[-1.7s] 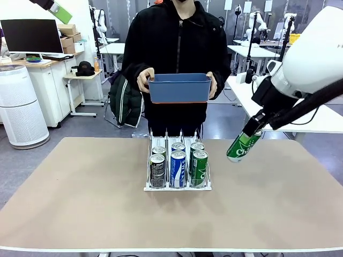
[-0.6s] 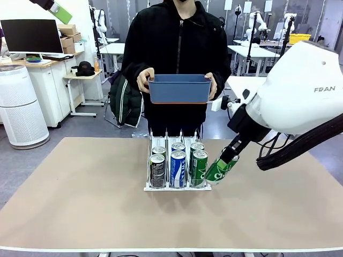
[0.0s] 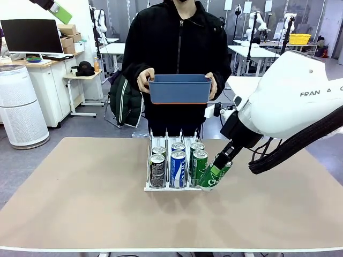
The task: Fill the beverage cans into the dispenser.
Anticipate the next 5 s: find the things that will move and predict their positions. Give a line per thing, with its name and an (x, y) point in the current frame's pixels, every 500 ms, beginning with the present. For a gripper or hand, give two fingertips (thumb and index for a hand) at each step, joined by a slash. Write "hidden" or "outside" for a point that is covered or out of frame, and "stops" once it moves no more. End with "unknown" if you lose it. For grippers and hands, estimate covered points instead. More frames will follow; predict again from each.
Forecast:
green soda can: (215, 172) (210, 169) (204, 164) (201, 161) (202, 163) (203, 165) (202, 168) (201, 169) stops
green soda can: (199, 169) (199, 167) (198, 163) (199, 159) stops
green soda can: (196, 160) (196, 158) (197, 155) (195, 152) stops
robot's right gripper: (222, 164)/(214, 171) (219, 161)/(211, 168) (211, 156)/(203, 163) (208, 151)/(199, 158) (208, 153)/(200, 160) (211, 155)/(203, 161) (208, 159)/(200, 166) (209, 158)/(199, 166) (213, 143)/(200, 152) (216, 131)/(201, 139) (218, 130)/(203, 138)

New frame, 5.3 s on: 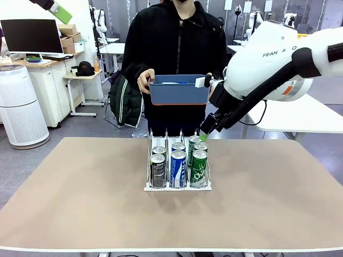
hand on the left: (153, 81)/(148, 86) (153, 81)/(148, 85) (152, 81)/(147, 85) (152, 81)/(147, 85) (152, 81)/(147, 86) (152, 81)/(147, 86) (151, 81)/(147, 86) (151, 81)/(146, 85) (151, 80)/(146, 85) (154, 80)/(151, 84) (168, 78)/(169, 82)
robot's right gripper: (218, 130)/(202, 138) (218, 130)/(202, 138) (218, 130)/(202, 138) (219, 128)/(203, 136) (226, 107)/(212, 113) (232, 73)/(221, 75) (235, 38)/(226, 37) (246, 15)/(236, 14) (256, 6)/(245, 5) (256, 4)/(245, 2) (256, 3)/(245, 1)

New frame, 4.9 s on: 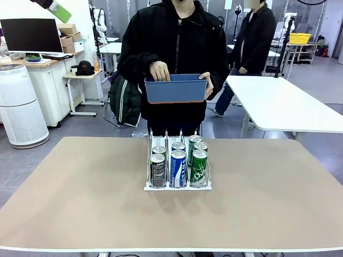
blue and white drink can: hidden hidden hidden (172, 59) (146, 49) (113, 53) (112, 58) (113, 63) (113, 67) stops
blue plastic bin: (176, 88) (175, 87) (177, 86) (178, 85) (180, 84) (180, 83) (178, 84) (180, 85) (182, 86) stops
hand on the left: (167, 78)/(169, 82) (171, 78)/(169, 81) (173, 69)/(170, 75) (169, 57)/(169, 64) (149, 48)/(144, 55) (124, 54)/(110, 60) (123, 58)/(109, 65) (125, 63)/(110, 71) (126, 67)/(109, 75) stops
hand on the right: (199, 78)/(207, 90) (199, 77)/(206, 89) (201, 76)/(208, 88) (202, 75)/(209, 87) (203, 75)/(211, 87) (201, 73)/(210, 86) (199, 74)/(209, 85) (202, 75)/(211, 87) (206, 77)/(214, 89) stops
robot's left gripper: (68, 20)/(60, 12) (68, 20)/(60, 12) (68, 20)/(60, 12) (68, 20)/(60, 12) (68, 20)/(60, 12) (68, 20)/(60, 12) (68, 20)/(60, 12) (68, 20)/(60, 12) (77, 27)/(67, 19) (85, 38)/(75, 28) (92, 47)/(83, 36)

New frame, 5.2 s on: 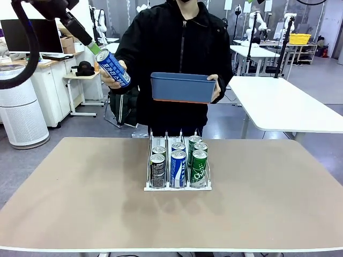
robot's left gripper: (97, 52)/(88, 40) (101, 52)/(92, 41) (104, 49)/(94, 37) (109, 58)/(99, 46) (112, 63)/(102, 52) (113, 67)/(104, 56) (114, 67)/(105, 56) (116, 67)/(106, 56) (114, 68)/(111, 65) (114, 68)/(108, 62) (114, 70)/(108, 64)

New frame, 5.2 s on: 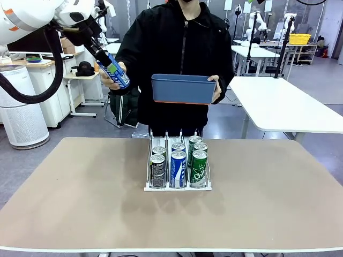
blue and white drink can: (113, 70) (113, 70) (113, 70) (114, 71) (114, 71) (115, 72) (122, 87) (130, 107) (133, 113) (133, 112) (147, 123)
blue plastic bin: (183, 89) (182, 89) (180, 88) (177, 87) (174, 86) (176, 85) (178, 84) stops
hand on the left: (125, 71)/(108, 77) (125, 71)/(108, 77) (125, 70)/(108, 77) (123, 66)/(99, 77) (124, 63)/(95, 78) (141, 70)/(135, 80) (146, 71)/(145, 82) (148, 70)/(148, 85) stops
hand on the right: (207, 80)/(215, 92) (207, 79)/(214, 91) (205, 78)/(213, 90) (201, 76)/(209, 89) (197, 75)/(206, 87) (200, 74)/(208, 87) (202, 73)/(210, 86) stops
robot's left gripper: (114, 70)/(109, 64) (114, 70)/(109, 64) (114, 71)/(109, 64) (115, 72)/(110, 66) (115, 72)/(110, 66) (115, 72)/(110, 66) (123, 78)/(115, 73) (133, 104)/(124, 98) (136, 110)/(127, 104) (135, 108)/(124, 102) (155, 123)/(142, 115)

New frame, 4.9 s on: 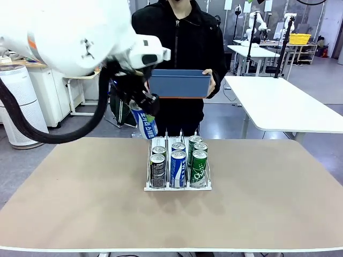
blue and white drink can: (144, 119) (161, 135) (168, 139) (168, 143) (172, 153) (175, 163) (178, 168) (177, 163) (175, 161) (174, 164) (175, 168)
blue and white drink can: (178, 169) (178, 169) (178, 169) (178, 169) (178, 168) (178, 168) (178, 165) (178, 160) stops
blue and white drink can: (178, 160) (178, 160) (178, 160) (178, 160) hidden hidden hidden hidden (178, 150) (178, 150) hidden
robot's left gripper: (150, 119)/(137, 112) (169, 138)/(156, 129) (175, 141)/(162, 132) (175, 146)/(162, 136) (184, 168)/(172, 158) (186, 173)/(175, 163) (182, 167)/(171, 158) (186, 163)/(174, 154) (181, 161)/(170, 152) (180, 165)/(169, 157) (181, 169)/(170, 161)

